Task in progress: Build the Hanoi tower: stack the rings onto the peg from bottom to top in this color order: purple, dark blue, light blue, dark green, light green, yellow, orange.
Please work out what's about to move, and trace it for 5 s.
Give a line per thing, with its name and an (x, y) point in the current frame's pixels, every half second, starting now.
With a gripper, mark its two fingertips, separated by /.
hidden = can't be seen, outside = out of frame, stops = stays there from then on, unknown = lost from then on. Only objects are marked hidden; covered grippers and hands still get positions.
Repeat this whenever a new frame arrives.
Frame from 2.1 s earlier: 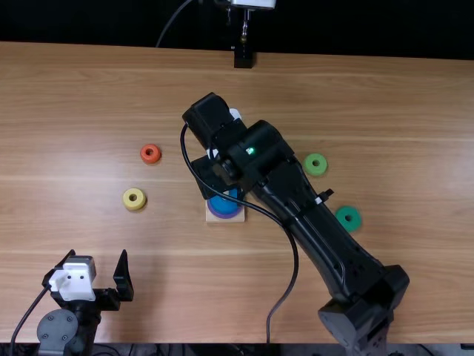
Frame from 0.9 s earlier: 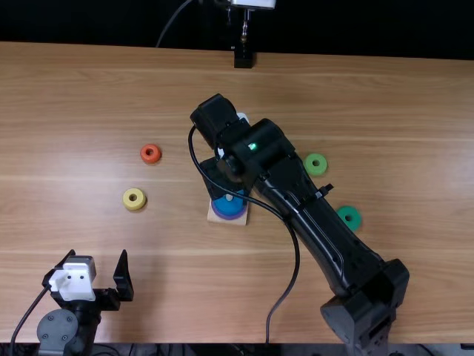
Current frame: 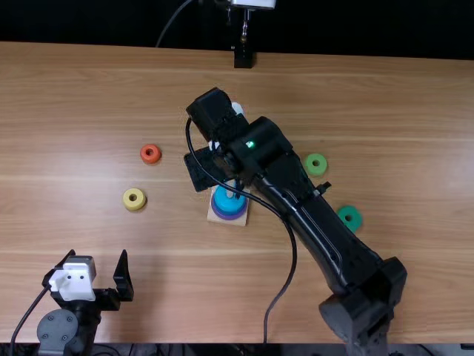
dark green ring: (347, 218) (347, 218) (347, 218) (347, 218) (347, 218) (347, 218) (347, 218) (347, 218) (341, 215) (328, 206) hidden
robot's right gripper: (197, 169)/(240, 152) (260, 124)/(313, 118) (340, 166)/(388, 174) (339, 198)/(385, 203) (332, 210)/(376, 214) (328, 212)/(371, 216) (325, 209)/(367, 213) (324, 210)/(365, 214) (331, 212)/(357, 214) (323, 204)/(350, 205) (276, 181)/(306, 174)

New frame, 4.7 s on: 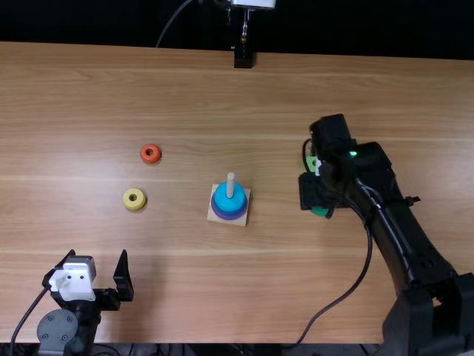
dark green ring: (321, 202) hidden hidden hidden hidden hidden hidden hidden (228, 192) stops
robot's right gripper: (305, 197)/(333, 195) (255, 162)/(285, 154) (217, 165)/(246, 152) (212, 170)/(241, 156) (212, 170)/(241, 157) (211, 175)/(239, 161) (209, 177)/(242, 162) (202, 173)/(242, 154) (223, 135)/(268, 122) (274, 131)/(317, 128) (286, 141)/(328, 141)

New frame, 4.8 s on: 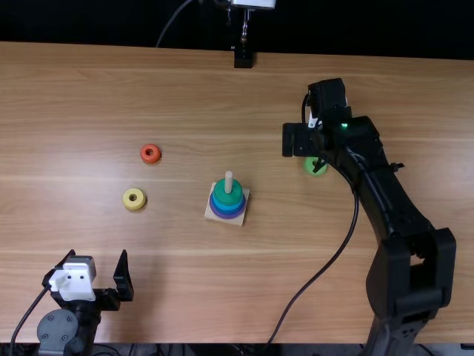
light green ring: (315, 164) (315, 164) (315, 164) (315, 164) (315, 164) (318, 171) (319, 175) hidden hidden hidden hidden
robot's right gripper: (286, 138)/(328, 137) (286, 146)/(328, 145) (295, 156)/(336, 157) (295, 160)/(335, 161) (298, 161)/(331, 161) (303, 163)/(326, 163) (299, 176)/(323, 172) (263, 174)/(288, 165) (235, 176)/(259, 163) (227, 173)/(252, 159) (220, 178)/(245, 163)

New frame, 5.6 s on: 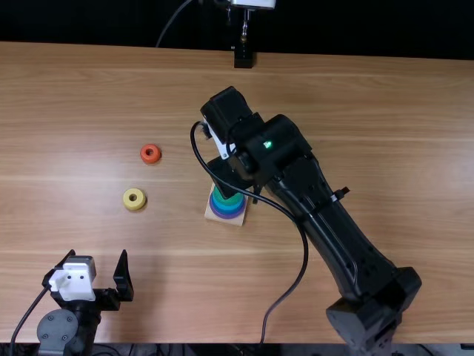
robot's right gripper: (218, 179)/(242, 165) (215, 182)/(239, 167) (209, 183)/(241, 167) (192, 155)/(234, 137) (320, 140)/(374, 140) (366, 204)/(417, 209) (353, 235)/(402, 237) (347, 241)/(395, 242) (345, 245)/(395, 244) stops

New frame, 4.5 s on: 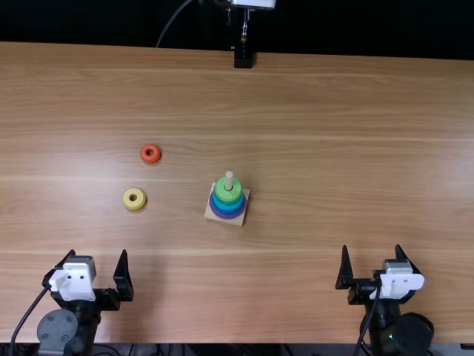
robot's left gripper: (78, 252)/(126, 252) (78, 252)/(126, 252) (77, 255)/(125, 255) (51, 230)/(109, 231) (71, 185)/(124, 188) (100, 199)/(144, 205) (116, 192)/(157, 202) (117, 190)/(159, 199) (118, 194)/(159, 203) (128, 196)/(149, 201) (125, 199)/(147, 204)

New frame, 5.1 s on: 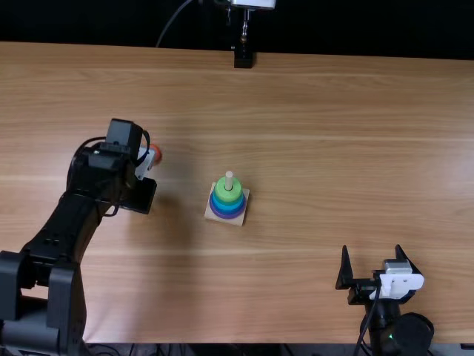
robot's left gripper: (124, 197)/(146, 202) (140, 184)/(163, 193) (179, 166)/(204, 178) (207, 165)/(230, 177) (218, 164)/(241, 176) (219, 167)/(243, 180) (214, 161)/(252, 179) (169, 124)/(214, 135) (132, 138)/(176, 145) (133, 138)/(174, 146) (126, 146)/(167, 153)

